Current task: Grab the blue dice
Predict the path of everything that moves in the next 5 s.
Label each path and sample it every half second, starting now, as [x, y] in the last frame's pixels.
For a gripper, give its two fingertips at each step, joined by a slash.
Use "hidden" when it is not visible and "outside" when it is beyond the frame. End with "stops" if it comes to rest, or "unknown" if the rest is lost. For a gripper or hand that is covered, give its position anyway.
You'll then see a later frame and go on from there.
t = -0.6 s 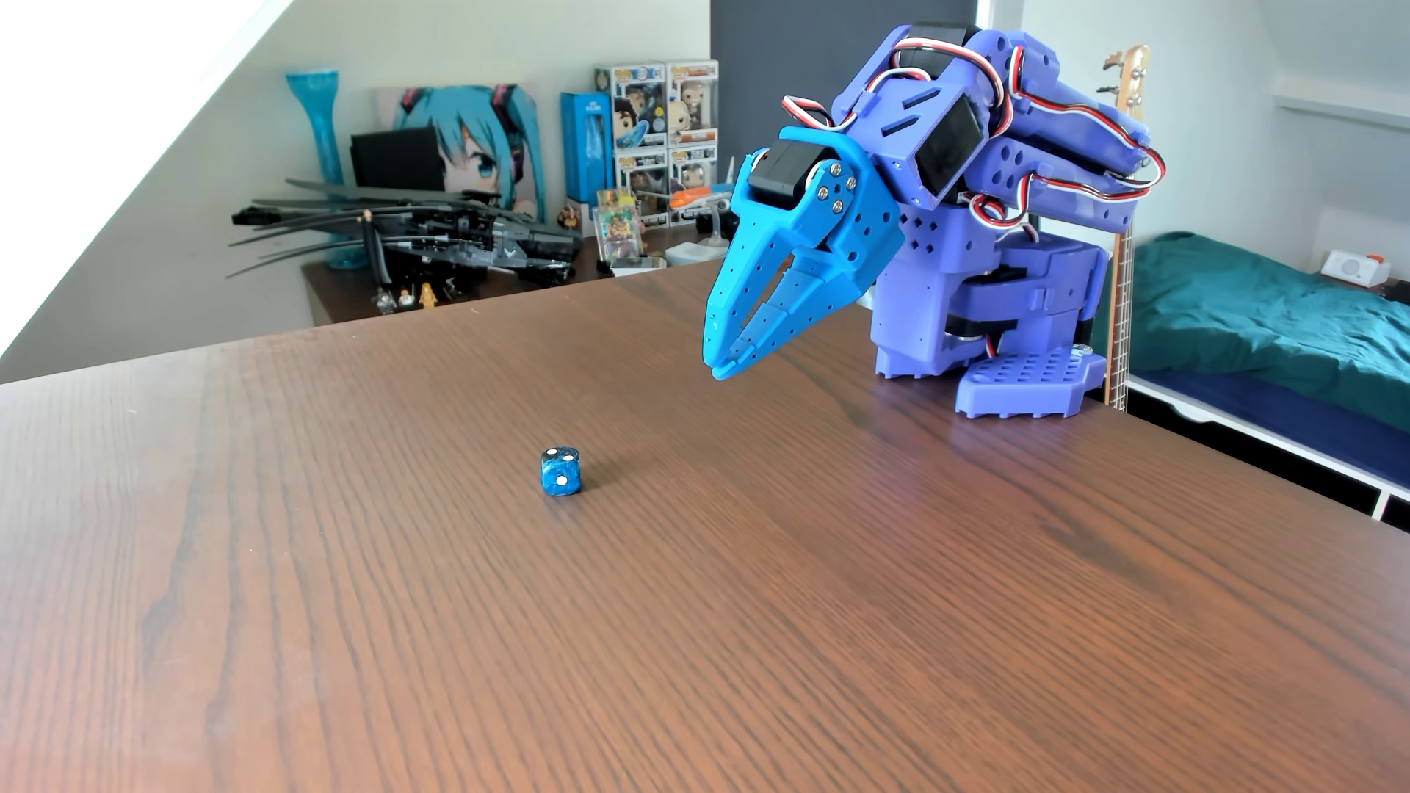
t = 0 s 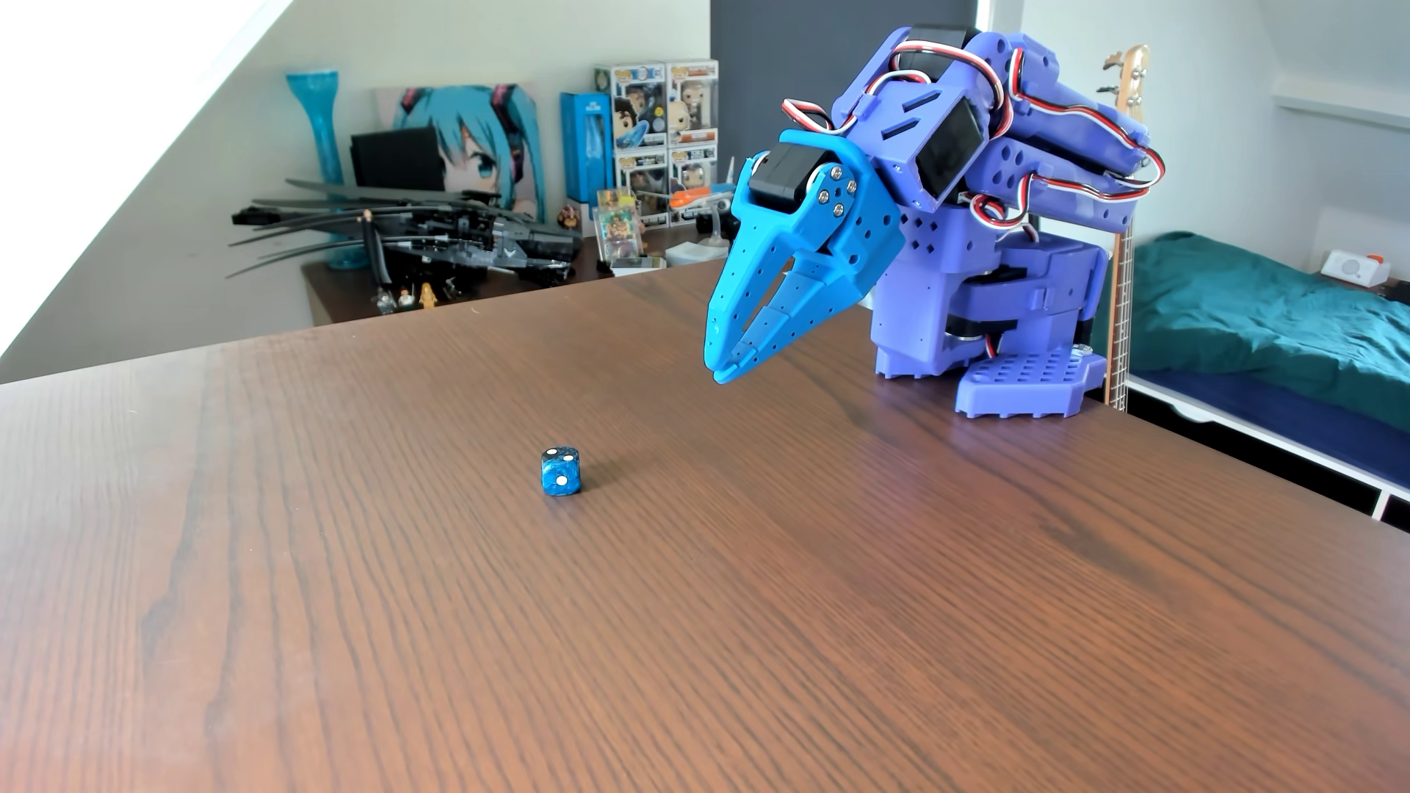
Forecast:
blue dice: [562, 471] [562, 471] [562, 471] [562, 471] [562, 471] [562, 471] [562, 471] [569, 468] [597, 454] stops
blue robot gripper: [712, 366]/[720, 379] [651, 348]/[663, 358] [590, 330]/[606, 338] [529, 313]/[549, 317] [531, 438]/[631, 394] [520, 474]/[641, 425] [498, 460]/[621, 421] [531, 484]/[637, 438] [582, 473]/[637, 439] [584, 477]/[636, 442] [582, 471]/[621, 447]

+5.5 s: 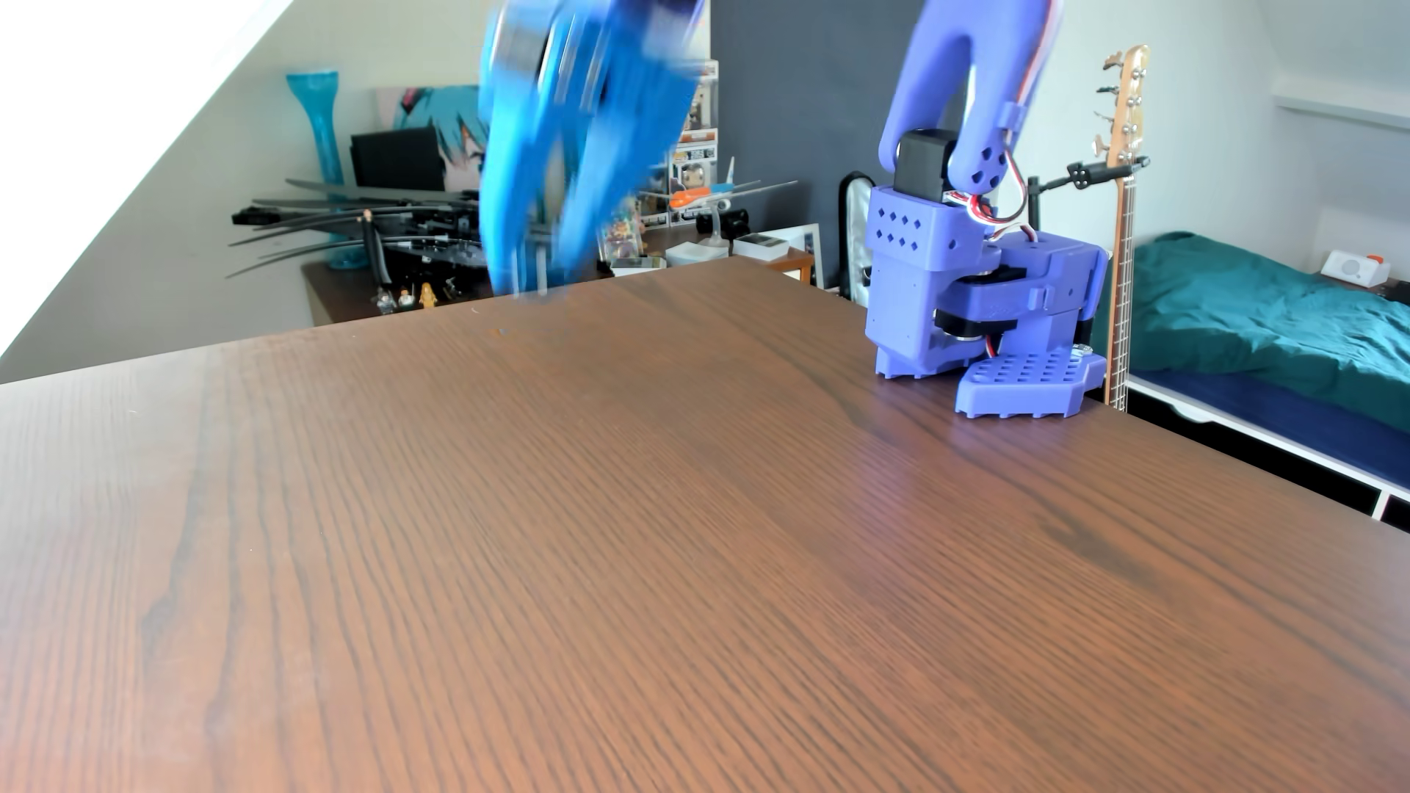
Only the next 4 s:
blue dice: [531, 269] [631, 144] [712, 44] hidden hidden hidden hidden hidden hidden
blue robot gripper: [502, 289]/[560, 271] [604, 155]/[643, 163] [681, 48]/[709, 85] [659, 47]/[707, 126] [645, 79]/[698, 172] [668, 237]/[679, 253] [692, 333]/[702, 346] [685, 334]/[693, 349] [685, 353]/[694, 367]

